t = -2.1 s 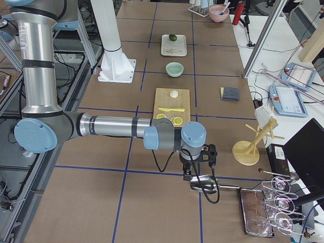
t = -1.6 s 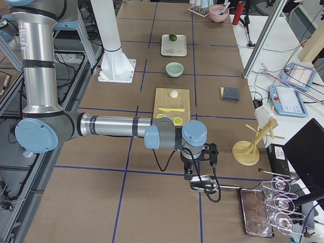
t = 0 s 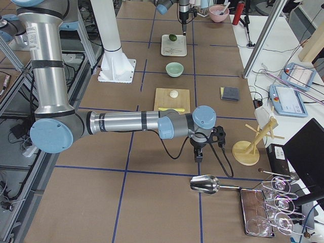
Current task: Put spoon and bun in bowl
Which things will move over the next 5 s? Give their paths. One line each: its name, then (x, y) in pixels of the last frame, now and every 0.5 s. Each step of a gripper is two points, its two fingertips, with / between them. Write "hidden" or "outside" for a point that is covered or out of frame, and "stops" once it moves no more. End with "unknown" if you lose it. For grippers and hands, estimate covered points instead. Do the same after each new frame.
white spoon: (173, 51) (173, 51) (173, 51) (173, 51) (173, 50) (172, 50) (174, 48) (178, 47) (180, 50) (183, 52) hidden
right gripper: (198, 162)/(198, 159) (200, 158)/(200, 155) (199, 143)/(199, 140) (197, 129)/(197, 126) (195, 119)/(195, 116) (195, 115)/(195, 112) (192, 108)/(193, 105) (185, 101)/(185, 98) (178, 100)/(179, 97) (171, 99)/(172, 95) (173, 95)/(173, 91)
left gripper: (184, 35)/(184, 33) (181, 46)/(181, 44) (178, 51)/(178, 49) (177, 52)/(177, 50) (177, 52)/(177, 50) (176, 50)/(176, 49) (178, 48)/(178, 47) (182, 47)/(182, 46) (183, 50)/(183, 48) (185, 53)/(185, 51) (185, 57)/(185, 55)

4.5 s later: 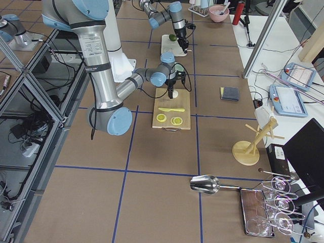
white round bun: (174, 94) (176, 91) (178, 88) (180, 86) (180, 84) (179, 78) (177, 69) (175, 64) (174, 66) (173, 68) (172, 69)
white spoon: (183, 53) hidden hidden hidden hidden hidden hidden (180, 67) stops
right gripper: (171, 99)/(171, 95) (173, 95)/(173, 91) (175, 91)/(176, 88) (178, 87)/(178, 84) (178, 85)/(178, 82) (177, 79)/(177, 76) (174, 70)/(174, 68) (174, 65)/(174, 62) (174, 63)/(174, 61) (175, 62)/(175, 59) (177, 62)/(177, 60)
left gripper: (185, 53)/(185, 51) (184, 57)/(184, 55) (184, 61)/(184, 59) (183, 64)/(183, 62) (182, 63)/(182, 61) (185, 55)/(185, 52) (191, 39)/(191, 37) (196, 26)/(196, 24) outside outside outside

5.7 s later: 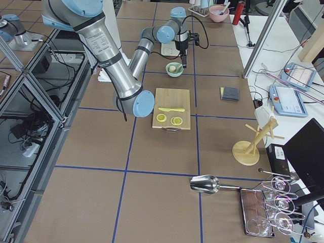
right gripper: (185, 68)/(184, 66) (192, 93)/(195, 90) (192, 124)/(194, 121) (186, 149)/(187, 145) (182, 159)/(183, 156) (178, 170)/(179, 167) (178, 172)/(179, 168) (179, 173)/(180, 169) stops

